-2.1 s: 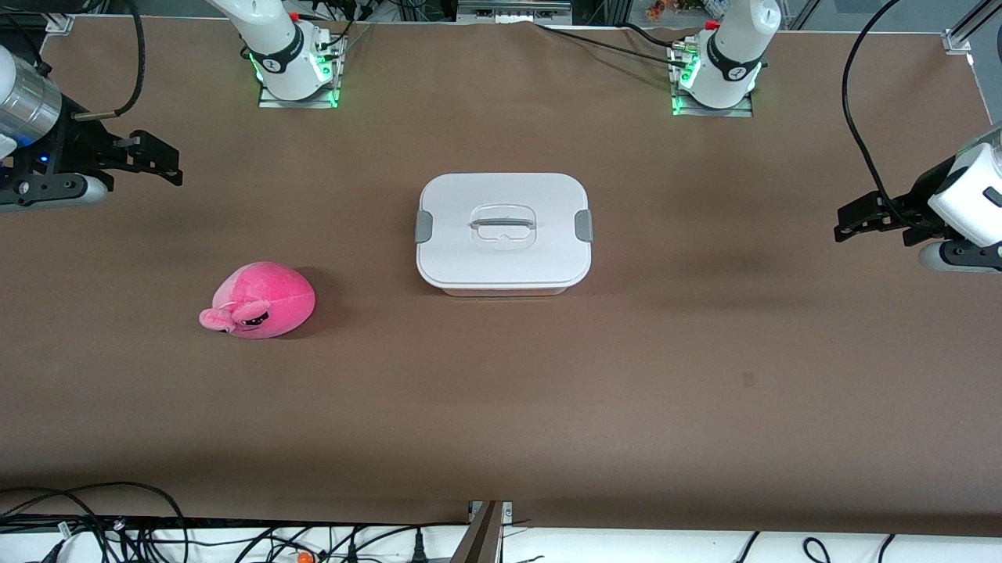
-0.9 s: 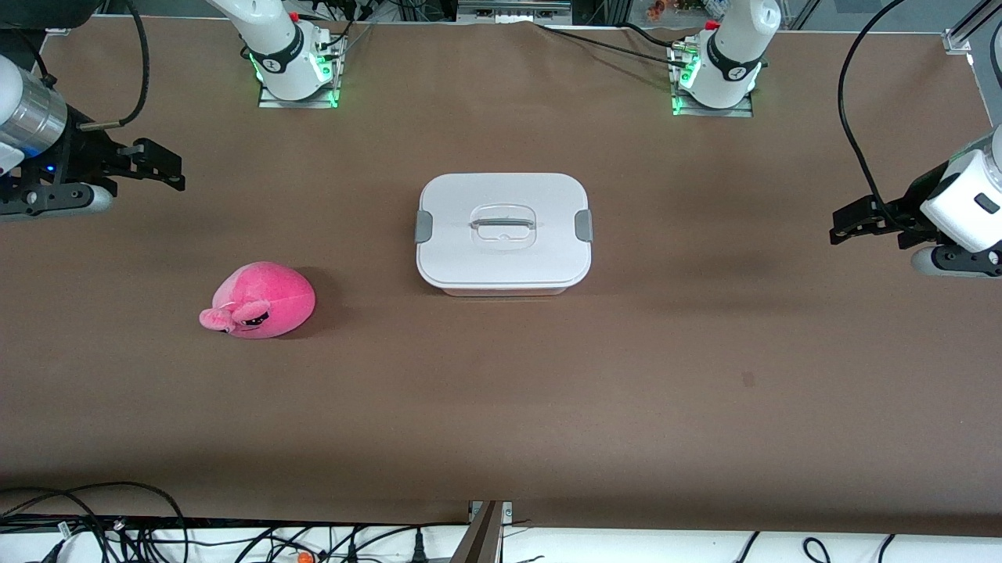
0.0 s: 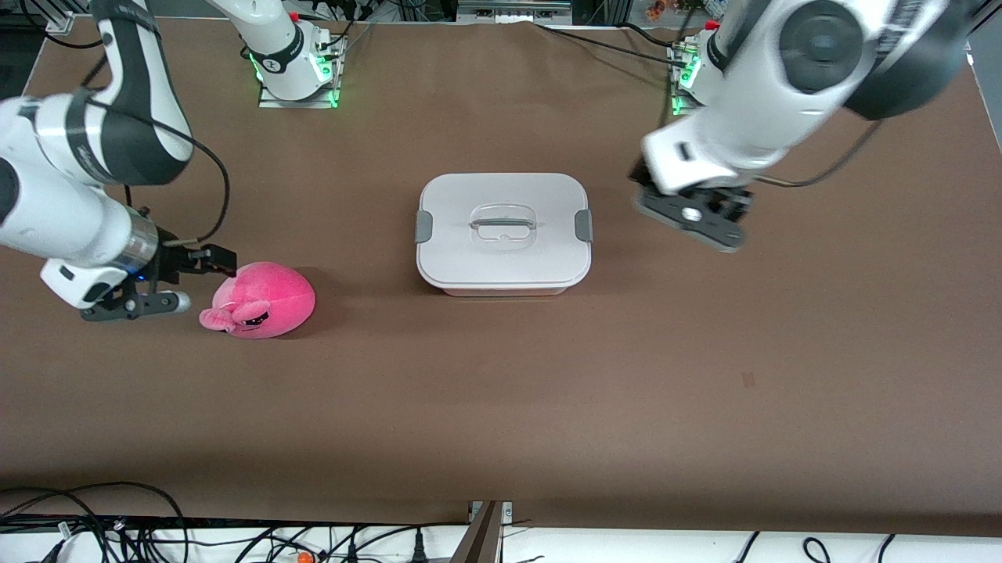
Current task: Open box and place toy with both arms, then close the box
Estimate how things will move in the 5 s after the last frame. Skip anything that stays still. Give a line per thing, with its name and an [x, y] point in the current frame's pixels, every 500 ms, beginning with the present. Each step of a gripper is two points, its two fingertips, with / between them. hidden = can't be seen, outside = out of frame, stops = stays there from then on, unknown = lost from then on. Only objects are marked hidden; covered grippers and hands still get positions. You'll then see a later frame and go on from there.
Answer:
pink plush toy: [260, 300] [260, 300] [260, 300] [260, 300] [261, 297] [267, 285] [274, 273] [289, 257] [350, 222] [416, 206] [459, 208]
white box lid with grey clips: [503, 230] [503, 230] [503, 230] [503, 230] [506, 230] [520, 231] [535, 231] [564, 237] [665, 268] [737, 268] [772, 248]
robot's left gripper: [639, 193]/[693, 219] [503, 191]/[534, 228] [490, 207]/[502, 248] [497, 205]/[504, 247] [505, 206]/[509, 244] [508, 224]/[508, 231] [510, 217]/[510, 220] [566, 218]/[567, 221] [674, 249]/[675, 253] [754, 255]/[756, 259] [791, 235]/[792, 239]
robot's right gripper: [179, 279]/[232, 273] [213, 292]/[260, 286] [219, 296]/[265, 288] [223, 296]/[266, 285] [237, 294]/[247, 291] [240, 293]/[244, 292] [233, 271]/[237, 269] [263, 252]/[267, 249] [344, 210]/[346, 207] [418, 188]/[420, 184] [465, 191]/[466, 188]

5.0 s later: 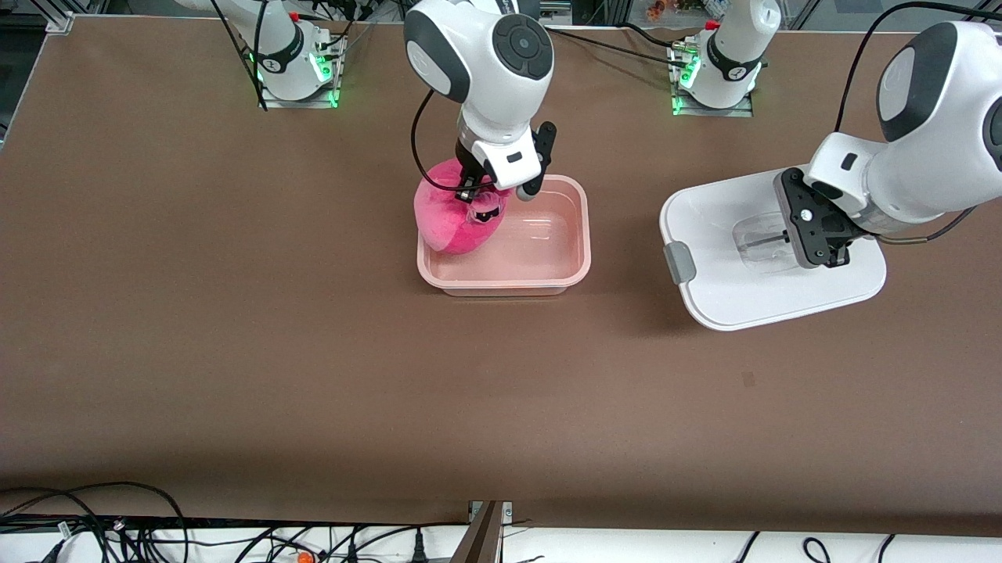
pink plush toy: [460, 208] [468, 214] [471, 223] [479, 233] [490, 238] [503, 241] [515, 243] [520, 244] [520, 244] hidden [520, 244]
white box lid with grey clips: [773, 247] [767, 247] [766, 247] [766, 247] [766, 247] [769, 249] [767, 248] [736, 247] [643, 241] [554, 229] [515, 219]
robot's left gripper: [791, 235]/[793, 239] [788, 239]/[789, 243] [785, 239]/[786, 243] [785, 239]/[786, 243] [785, 239]/[786, 243] [788, 240]/[789, 244] [788, 241]/[789, 245] [759, 239]/[759, 243] [655, 234]/[655, 238] [557, 220]/[557, 223] [517, 207]/[517, 210]
robot's right gripper: [465, 191]/[466, 188] [477, 198]/[477, 195] [479, 205]/[479, 202] [486, 212]/[487, 209] [498, 220]/[498, 217] [509, 227]/[511, 215] [528, 219]/[540, 185] [428, 237]/[467, 198] [242, 228]/[302, 201] [148, 190]/[207, 173] [148, 189]/[206, 182]

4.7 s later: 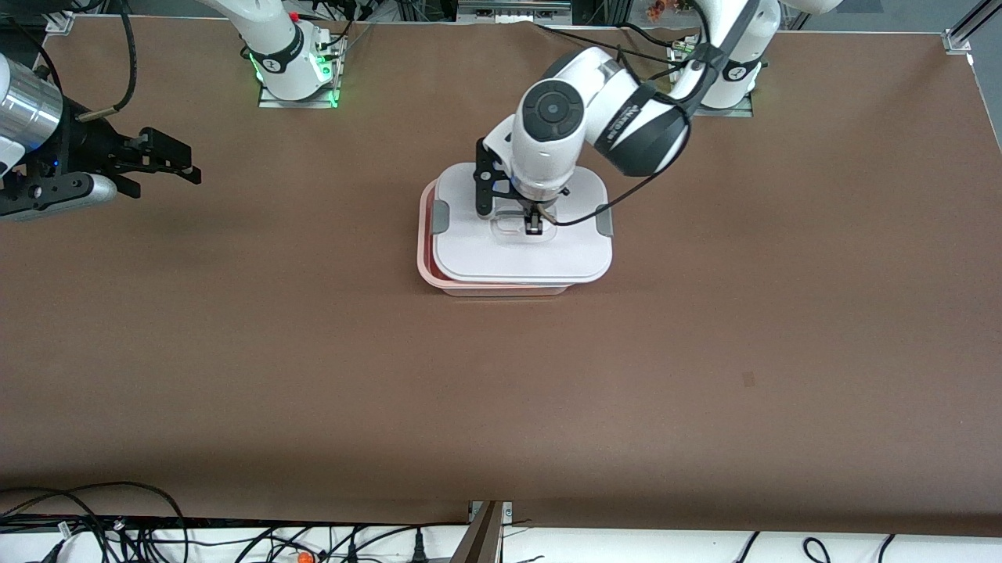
robot's left gripper: [529, 213]/[529, 216] [515, 205]/[515, 208] [508, 209]/[508, 213] [507, 216]/[507, 220] [508, 219]/[508, 223] [509, 222]/[509, 225] [509, 222]/[509, 230] [503, 210]/[509, 247] [560, 229]/[584, 277] [729, 268]/[782, 302] [827, 230]/[889, 238]

